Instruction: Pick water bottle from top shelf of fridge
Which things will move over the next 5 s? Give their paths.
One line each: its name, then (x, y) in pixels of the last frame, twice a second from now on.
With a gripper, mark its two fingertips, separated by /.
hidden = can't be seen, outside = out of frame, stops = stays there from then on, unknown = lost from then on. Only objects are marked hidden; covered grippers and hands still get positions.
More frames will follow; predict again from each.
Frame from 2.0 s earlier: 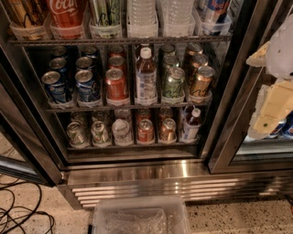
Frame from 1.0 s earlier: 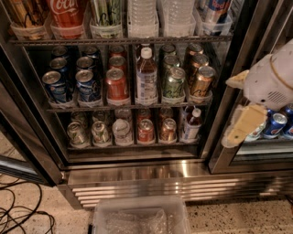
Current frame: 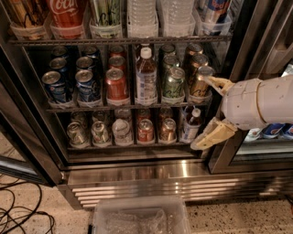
robot gripper with yellow fingers: (193, 147)/(204, 79) (191, 148)/(203, 79) (189, 148)/(202, 79) (188, 147)/(202, 78) (187, 144)/(201, 77) (182, 132)/(209, 60) (174, 122)/(222, 42) (159, 116)/(221, 34) (154, 108)/(218, 32) (128, 86)/(200, 18) (127, 68)/(193, 13)

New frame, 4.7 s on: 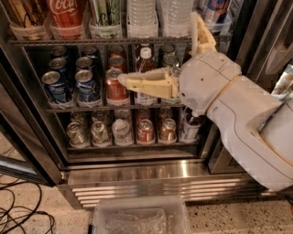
robot gripper with yellow fingers: (119, 79)/(194, 13) (130, 62)/(192, 13) (141, 46)/(190, 12) (147, 35)/(188, 11) (142, 34)/(188, 9) (129, 43)/(205, 6) (125, 38)/(212, 3) (128, 24)/(212, 0) (138, 15)/(207, 0) (145, 14)/(206, 0) (144, 17)/(217, 0)

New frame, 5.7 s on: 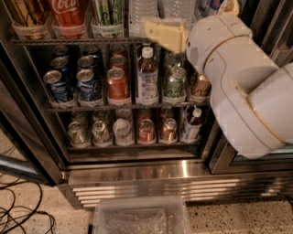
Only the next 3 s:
robot gripper with yellow fingers: (141, 22)/(232, 0) (161, 14)/(213, 0) (172, 12)/(202, 3) (173, 15)/(203, 4) (163, 23)/(221, 1) (169, 21)/(220, 2) (174, 16)/(215, 1)

